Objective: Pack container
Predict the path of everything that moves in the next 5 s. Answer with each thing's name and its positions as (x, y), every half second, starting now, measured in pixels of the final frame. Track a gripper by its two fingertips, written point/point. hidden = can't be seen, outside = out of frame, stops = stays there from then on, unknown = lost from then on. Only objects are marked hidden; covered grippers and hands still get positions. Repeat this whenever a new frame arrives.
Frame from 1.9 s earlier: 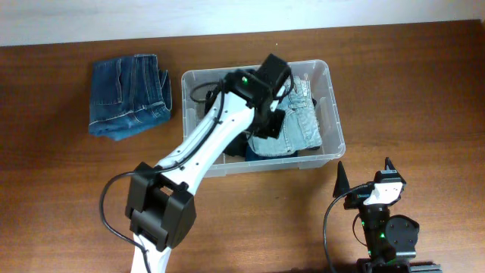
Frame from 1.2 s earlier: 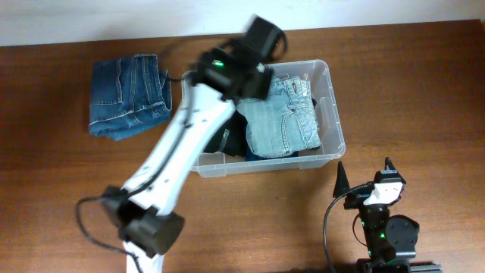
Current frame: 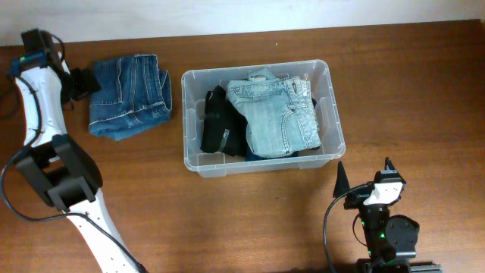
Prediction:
dark blue folded jeans: (129, 96) (129, 96) (130, 96) (124, 85) (126, 49) (211, 57) (233, 90) (253, 85) (262, 69) (264, 81) (251, 90)
robot's left gripper: (66, 104)/(97, 88) (98, 108)/(122, 94) (113, 102)/(115, 101) (105, 80)/(107, 78) (88, 35)/(92, 33) (201, 48)/(206, 48) (227, 90)/(232, 89) (247, 71)/(252, 70) (251, 51)/(256, 50) (257, 69)/(262, 67) (226, 85)/(235, 82)

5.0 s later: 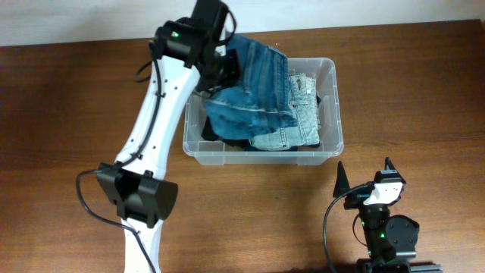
dark blue folded jeans: (251, 90) (229, 101) (229, 101) (229, 102) (229, 102) (229, 103) (229, 104) (230, 105) (230, 106) stops
robot's left gripper: (226, 85)/(235, 82) (188, 88)/(225, 80) (209, 56)/(211, 55) (214, 78)/(215, 78) (207, 67)/(207, 67) (199, 70)/(199, 70) (200, 75)/(200, 75) (201, 83)/(201, 83) (210, 78)/(210, 78) (258, 102)/(258, 102) (264, 108)/(264, 108)

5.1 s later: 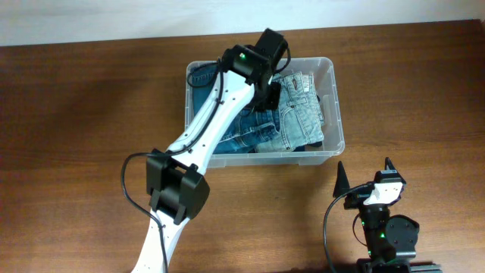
robot's left gripper: (263, 104)/(263, 104) (254, 60)/(254, 60) (253, 77)/(253, 77) (257, 82)/(257, 82) (272, 131)/(274, 131) (273, 125)/(276, 125) (246, 89)/(287, 97) (242, 92)/(283, 100) (242, 94)/(283, 103) (215, 114)/(253, 131) (161, 149)/(200, 161)

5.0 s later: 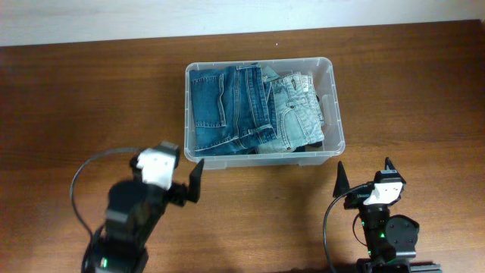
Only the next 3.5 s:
robot's left gripper: (163, 146)/(202, 159) (144, 163)/(185, 174) (127, 170)/(169, 175) (126, 174)/(167, 177) stops

